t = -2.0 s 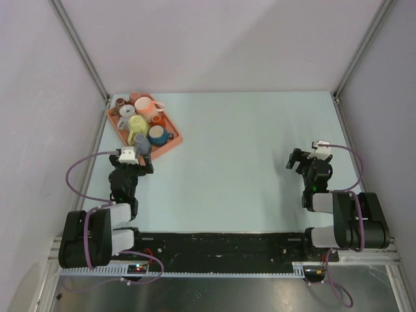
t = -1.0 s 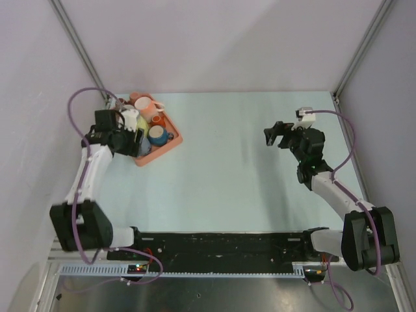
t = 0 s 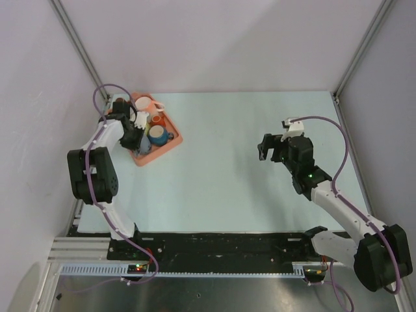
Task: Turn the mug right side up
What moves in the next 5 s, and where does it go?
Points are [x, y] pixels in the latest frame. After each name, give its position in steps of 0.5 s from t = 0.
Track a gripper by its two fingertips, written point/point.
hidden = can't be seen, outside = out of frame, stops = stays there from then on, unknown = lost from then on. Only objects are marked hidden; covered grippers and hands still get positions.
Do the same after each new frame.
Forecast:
grey-blue mug: [144, 144] [141, 131] [167, 116] [174, 115] [212, 116] [283, 134] [298, 153] stops
yellow mug: [138, 127] [138, 127] [138, 131] [138, 131] [138, 131] [138, 131] [139, 130] [139, 129] [138, 125] [141, 115] [168, 96]
robot's left gripper: [137, 151]/[138, 152] [134, 140]/[135, 140] [164, 126]/[164, 126] [173, 126]/[174, 126] [157, 122]/[176, 127] [127, 132]/[148, 135] [120, 136]/[135, 138] [128, 136]/[136, 138] [134, 136]/[135, 136] [128, 124]/[129, 124] [160, 110]/[161, 110]
robot's right gripper: [259, 145]/[280, 144] [237, 142]/[257, 137] [183, 114]/[191, 118] [177, 110]/[177, 117] [193, 113]/[194, 114] [282, 136]/[285, 137] [289, 155]/[291, 155] [282, 155]/[296, 157] [280, 151]/[301, 153] [255, 134]/[277, 133] [198, 108]/[210, 109]

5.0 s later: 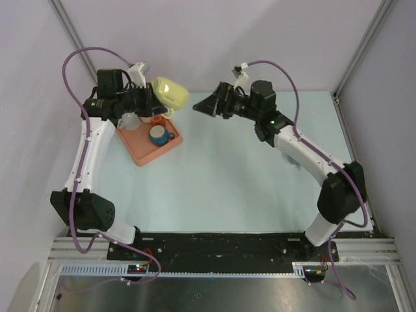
yellow mug: [170, 94] [181, 97] [197, 119] [231, 180] [235, 195] stops
dark blue mug: [159, 135] [159, 135] [159, 135] [159, 135] [159, 135] [159, 135] [158, 136] [155, 135] [155, 121] [174, 112] [180, 111]
robot's left gripper: [164, 109]/[165, 109] [178, 112]/[179, 112] [153, 113]/[171, 113] [132, 121]/[154, 123] [149, 124]/[164, 135] [168, 131]/[171, 142] [170, 132]/[170, 138] [167, 137]/[167, 137] [166, 113]/[166, 113] [182, 96]/[182, 96] [190, 94]/[191, 95]
robot's right gripper: [194, 106]/[206, 108] [185, 96]/[189, 100] [199, 115]/[200, 115] [224, 191]/[224, 190] [223, 211]/[232, 199] [216, 200]/[233, 182] [216, 195]/[233, 178] [217, 193]/[234, 177] [210, 157]/[228, 148] [191, 126]/[204, 124] [181, 114]/[186, 113]

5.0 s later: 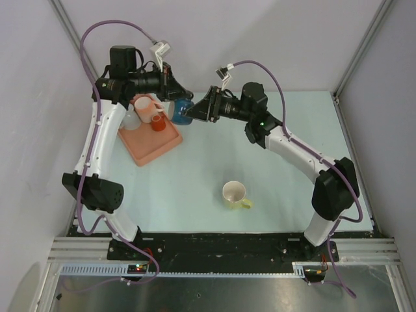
dark blue mug: [181, 111] [185, 130] [193, 186] [196, 190] stops
pale grey mug: [128, 117] [128, 117] [128, 117] [128, 117] [128, 117] [130, 118] [132, 118] [146, 112] [178, 105] [194, 113] [230, 146]
robot's left gripper: [190, 94]/[191, 95] [168, 85]/[183, 91] [119, 97]/[141, 102] [108, 119]/[124, 125] [111, 120]/[122, 125] [119, 125]/[123, 127] [123, 132]/[123, 132] [130, 120]/[131, 120] [173, 117]/[174, 117] [170, 114]/[183, 118] [134, 113]/[154, 122]
robot's right gripper: [182, 114]/[185, 114] [180, 137]/[180, 137] [192, 193]/[192, 193] [195, 199]/[195, 199] [191, 203]/[195, 188] [188, 197]/[194, 180] [189, 191]/[199, 173] [174, 133]/[187, 130] [180, 98]/[183, 105] [185, 108]/[185, 108] [244, 142]/[246, 142]

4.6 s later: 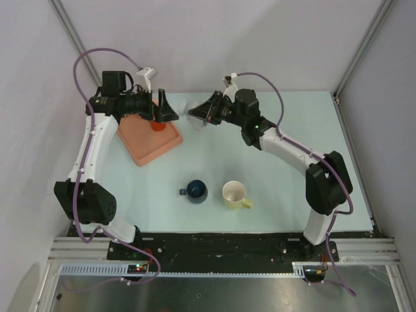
pale grey mug: [196, 114] [235, 151] [273, 186] stops
small orange mug: [158, 122] [158, 122] [158, 122] [158, 122] [158, 122] [159, 124] [165, 128] [176, 109] [184, 92] [189, 95] [218, 111]
robot's left gripper: [163, 112]/[178, 117] [132, 114]/[152, 123] [133, 122]/[151, 130] [142, 114]/[159, 121] [152, 119]/[168, 125] [156, 122]/[164, 125] [161, 129]/[169, 133] [171, 105]/[178, 109] [180, 89]/[186, 94] [183, 91]/[188, 97] [174, 98]/[188, 106]
robot's right gripper: [190, 112]/[191, 112] [252, 155]/[254, 155] [263, 190]/[266, 190] [258, 189]/[270, 188] [259, 187]/[278, 185] [261, 185]/[281, 184] [257, 175]/[280, 173] [220, 129]/[237, 131] [187, 92]/[191, 98] [184, 91]/[184, 91] [214, 103]/[214, 103]

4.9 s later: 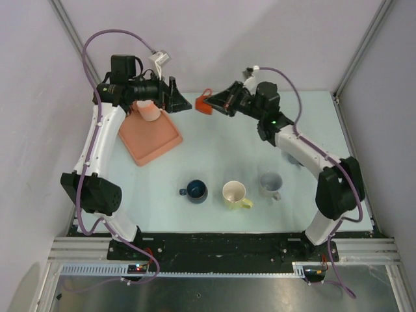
small orange mug: [204, 103] [273, 142] [341, 181] [334, 188] stops
large pink mug: [150, 108] [150, 108] [150, 108] [150, 108] [150, 108] [150, 108] [150, 108] [149, 110] [149, 119] [152, 126] [157, 125]
robot's left gripper: [179, 98]/[191, 106] [152, 106]/[170, 113] [146, 108]/[165, 116] [142, 109]/[161, 118] [148, 94]/[162, 108] [158, 95]/[160, 109] [160, 98]/[160, 110] [159, 104]/[159, 104] [157, 105]/[157, 105] [153, 114]/[153, 114] [156, 110]/[156, 110]
robot's right gripper: [204, 101]/[204, 101] [275, 130]/[275, 130] [337, 178]/[337, 178] [326, 183]/[331, 187] [322, 173]/[341, 188] [322, 173]/[342, 188] [320, 170]/[341, 185] [319, 165]/[340, 179] [310, 154]/[332, 166] [233, 129]/[253, 131] [168, 121]/[181, 124]

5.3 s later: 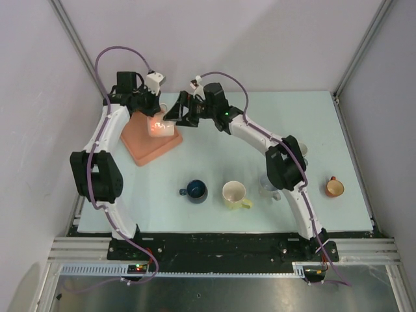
large pink mug: [161, 124] [167, 125] [222, 125] [246, 152] [246, 158] stops
small brown striped mug: hidden hidden [120, 107] [120, 107] [120, 107] [120, 107] [120, 107] [120, 107] [121, 109] [123, 120] [131, 129]
robot's left gripper: [159, 109]/[160, 109] [162, 107]/[167, 109] [143, 101]/[161, 108] [125, 103]/[145, 113] [102, 99]/[123, 106] [108, 96]/[127, 99] [113, 99]/[129, 106] [117, 98]/[130, 106] [124, 100]/[129, 103] [121, 110]/[129, 114] [132, 118]/[139, 120]
robot's right gripper: [164, 119]/[175, 124] [164, 124]/[165, 124] [209, 127]/[211, 127] [238, 160]/[239, 159] [232, 163]/[243, 160] [227, 159]/[247, 154] [234, 159]/[254, 153] [241, 161]/[262, 153] [243, 159]/[264, 151] [244, 156]/[266, 149] [232, 146]/[254, 141]

